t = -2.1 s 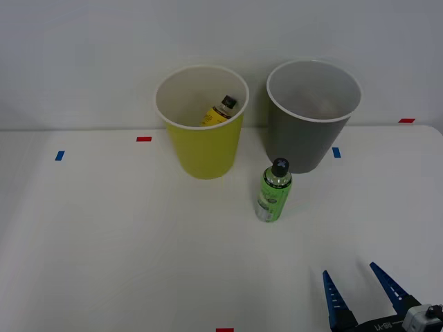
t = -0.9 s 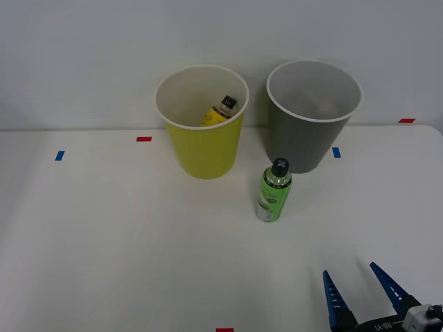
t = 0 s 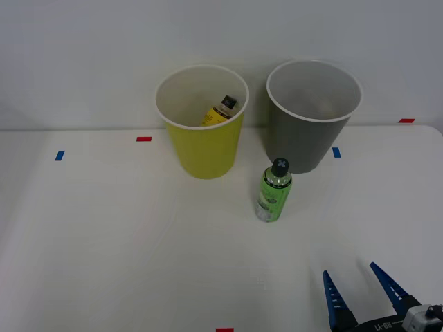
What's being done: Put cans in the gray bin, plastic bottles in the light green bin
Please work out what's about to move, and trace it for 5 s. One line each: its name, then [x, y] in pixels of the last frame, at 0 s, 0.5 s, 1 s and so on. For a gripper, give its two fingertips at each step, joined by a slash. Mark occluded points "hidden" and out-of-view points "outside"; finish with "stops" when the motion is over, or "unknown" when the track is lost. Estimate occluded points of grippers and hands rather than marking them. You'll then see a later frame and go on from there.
robot's right gripper: [328, 276]/[371, 268] [328, 276]/[371, 268] [325, 276]/[368, 261] [325, 267]/[373, 258] [326, 269]/[374, 260] [327, 266]/[376, 257] [330, 267]/[379, 258] [330, 267]/[379, 258] [329, 267]/[379, 258] [327, 268]/[376, 258] [315, 259]/[362, 247]

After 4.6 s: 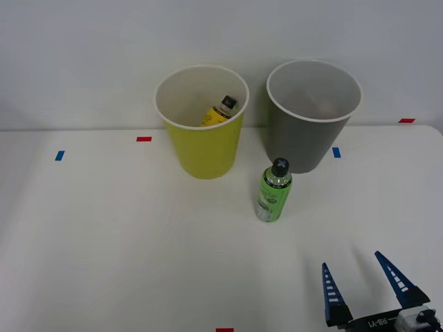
green-labeled plastic bottle: [273, 192] [273, 192] [273, 192] [273, 192] [273, 192] [274, 192] [274, 192] [274, 192] [275, 195] [287, 196] [286, 148]
robot's right gripper: [327, 267]/[376, 257] [305, 254]/[351, 240] [276, 214]/[318, 201] [253, 198]/[294, 183] [249, 188]/[289, 172] [249, 188]/[289, 173] [250, 189]/[288, 174] [265, 184]/[274, 181] [266, 185]/[273, 183] [281, 189]/[288, 187] [276, 130]/[282, 129]

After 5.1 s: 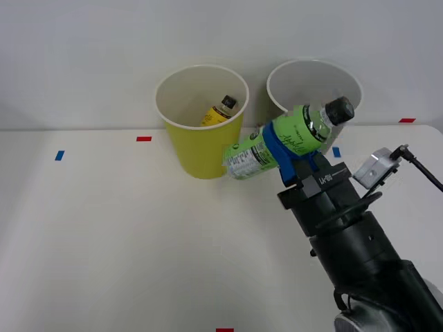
green-labeled plastic bottle: [285, 140] [245, 80] [210, 57] [196, 46] [197, 43] [198, 41] [196, 73] [192, 115] [190, 126] stops
robot's right gripper: [274, 120]/[280, 119] [234, 60]/[241, 61] [201, 40]/[209, 42] [189, 31]/[197, 32] [187, 33]/[195, 33] [189, 33]/[200, 33] [176, 28]/[223, 27] [182, 22]/[229, 22] [182, 22]/[229, 20] [202, 33]/[249, 33] [262, 81]/[308, 79]

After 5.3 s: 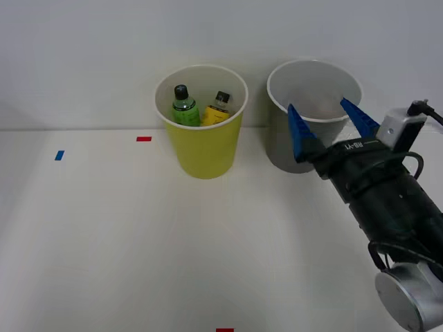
robot's right gripper: [297, 115]/[345, 109] [332, 175]/[383, 170] [352, 227]/[406, 222] [359, 262]/[415, 259] [363, 279]/[417, 280] [359, 286]/[408, 287] [348, 293]/[390, 288] [335, 296]/[377, 292] [331, 306]/[377, 298] [336, 308]/[385, 298] [336, 308]/[386, 297]

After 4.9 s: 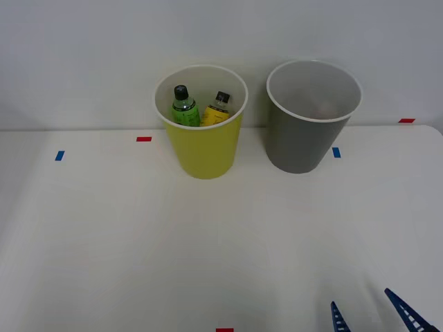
robot's right gripper: [336, 307]/[386, 295] [335, 310]/[383, 301] [333, 315]/[377, 308] [330, 313]/[378, 302] [333, 312]/[385, 300] [339, 312]/[392, 301] stops

